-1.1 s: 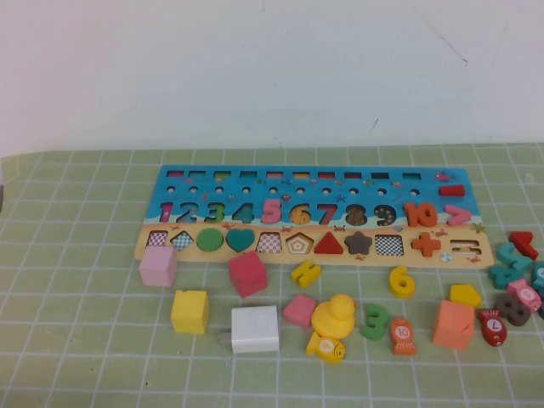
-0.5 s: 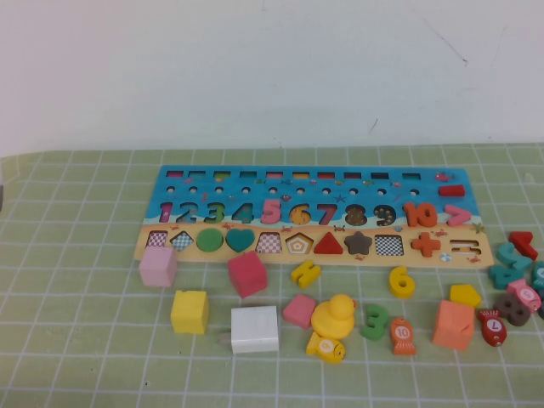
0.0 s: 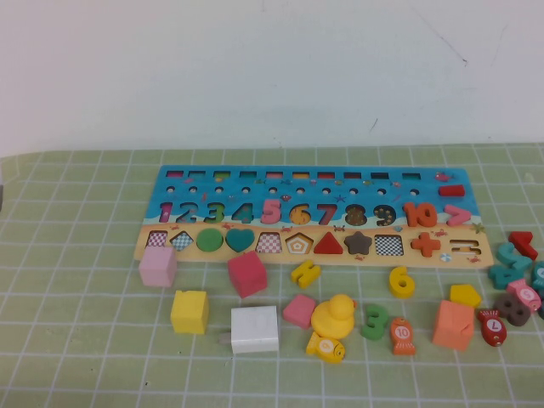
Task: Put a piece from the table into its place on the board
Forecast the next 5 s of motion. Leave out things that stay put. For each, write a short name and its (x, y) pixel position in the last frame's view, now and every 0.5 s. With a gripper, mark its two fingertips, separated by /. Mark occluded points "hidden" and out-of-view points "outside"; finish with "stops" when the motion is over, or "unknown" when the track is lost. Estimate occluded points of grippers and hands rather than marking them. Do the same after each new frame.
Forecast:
yellow number 6 piece: (402, 282) (402, 282) (402, 282) (402, 282) (402, 282) (402, 282) (402, 282) (402, 284) (367, 260) (324, 230) (298, 212)
robot's right gripper: outside outside outside outside outside (432, 256)/(432, 256) (388, 292)/(414, 282) (384, 291)/(412, 281) (353, 233)/(374, 228) (286, 210)/(305, 207) (286, 215)/(304, 211)

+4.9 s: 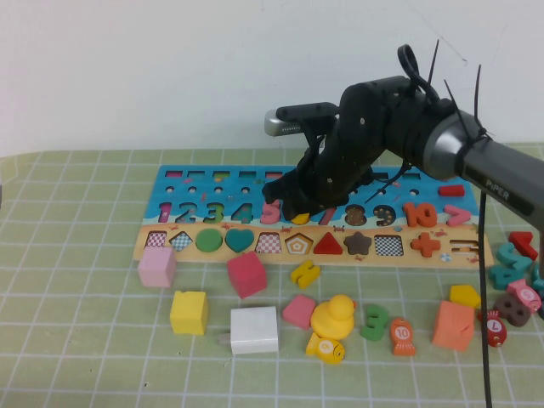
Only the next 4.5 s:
robot's right gripper: (286, 215)/(304, 211) (283, 216)/(306, 211) (274, 177)/(294, 174) (275, 213)/(275, 212) (281, 213)/(281, 213) (387, 70)/(387, 70) outside (520, 205)/(521, 205) outside outside

